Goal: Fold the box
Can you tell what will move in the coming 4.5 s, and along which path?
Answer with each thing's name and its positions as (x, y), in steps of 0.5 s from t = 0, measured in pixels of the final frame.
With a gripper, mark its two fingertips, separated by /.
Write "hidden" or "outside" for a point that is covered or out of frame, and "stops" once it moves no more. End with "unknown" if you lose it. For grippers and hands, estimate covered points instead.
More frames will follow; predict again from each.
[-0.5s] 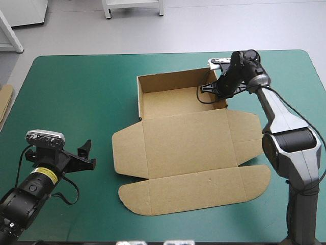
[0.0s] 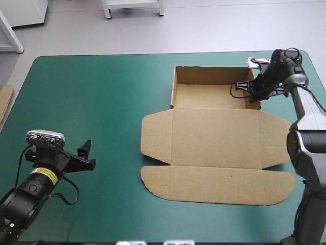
brown cardboard box with open lid: (215, 139) (241, 138) (266, 137) (267, 137) stops
right gripper: (250, 101)/(254, 100) (285, 107)/(289, 107) (318, 112)/(323, 113) (317, 112)/(323, 116) (317, 113)/(324, 119) (318, 107)/(324, 113) (320, 101)/(325, 105) (317, 95)/(321, 98) (256, 100)/(266, 104) (202, 104)/(216, 109)

